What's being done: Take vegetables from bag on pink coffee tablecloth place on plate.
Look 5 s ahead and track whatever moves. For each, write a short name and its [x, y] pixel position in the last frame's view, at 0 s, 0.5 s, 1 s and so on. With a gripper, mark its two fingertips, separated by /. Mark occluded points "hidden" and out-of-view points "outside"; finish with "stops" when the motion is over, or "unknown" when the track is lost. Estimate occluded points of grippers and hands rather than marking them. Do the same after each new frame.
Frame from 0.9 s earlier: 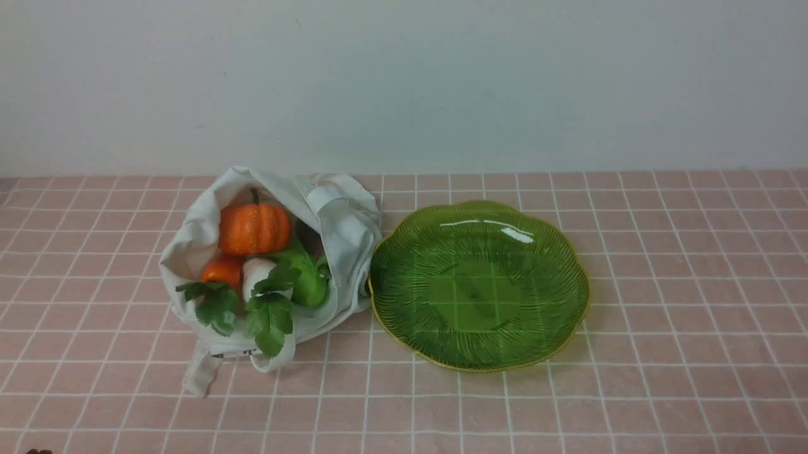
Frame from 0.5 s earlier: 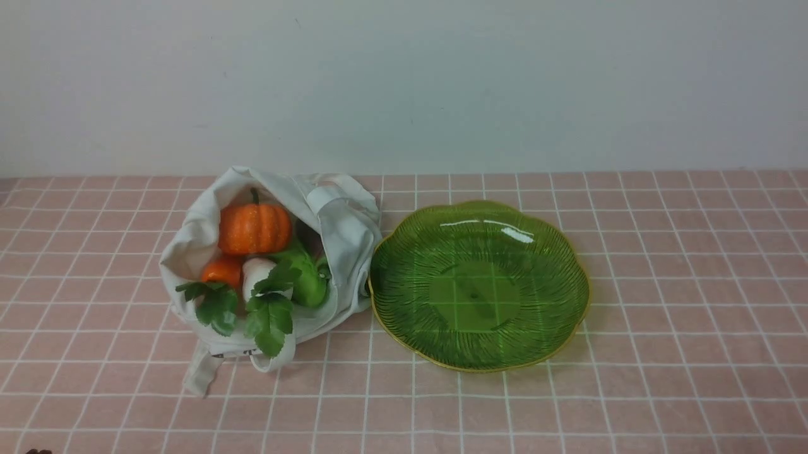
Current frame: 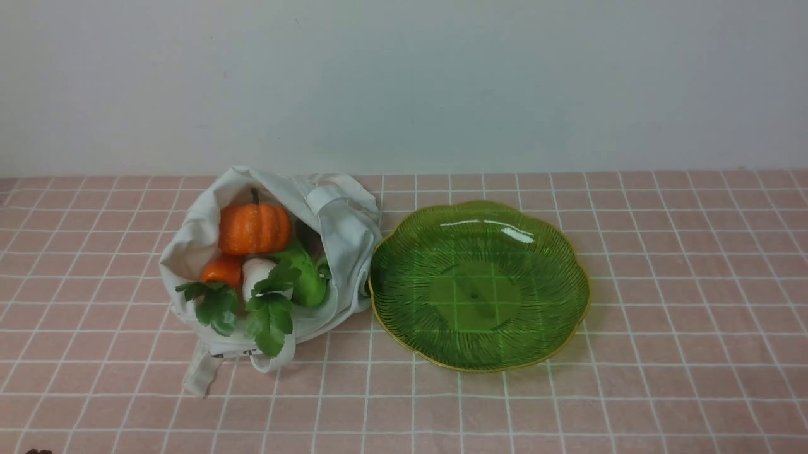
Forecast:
small orange pumpkin: [255, 227] [255, 227] [255, 227] [255, 227] [255, 227] [251, 230] [244, 226] [226, 237] [262, 230] [447, 215] [495, 241]
robot's left gripper: outside outside [102, 418]/[102, 418] [123, 267]/[139, 266] [231, 238]/[287, 243] [239, 235]/[293, 244] [222, 217]/[276, 228] [212, 236]/[260, 245] [186, 234]/[244, 239] [438, 201]/[484, 220] [454, 250]/[501, 262]

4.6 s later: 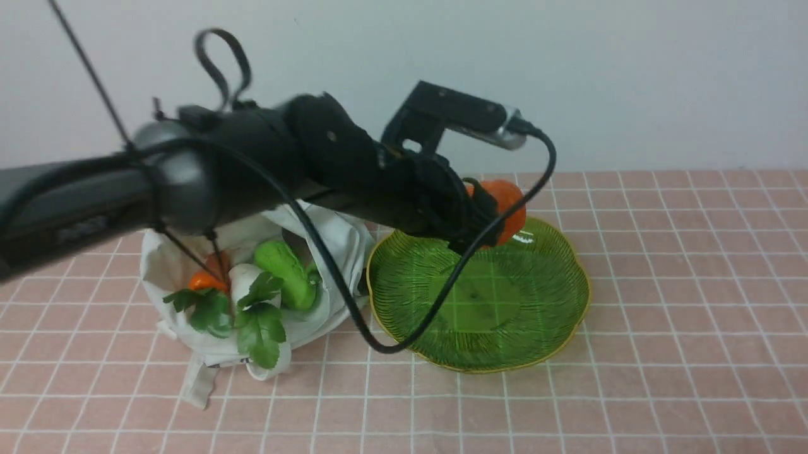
small orange pumpkin: [491, 212] [496, 248] [500, 285] stops
robot's left gripper: [453, 209]/[497, 229] [453, 245]/[507, 258] [464, 176]/[492, 192] [202, 253]/[202, 253] [2, 389]/[2, 389] [97, 434]/[97, 434] [67, 436]/[67, 436] outside stops

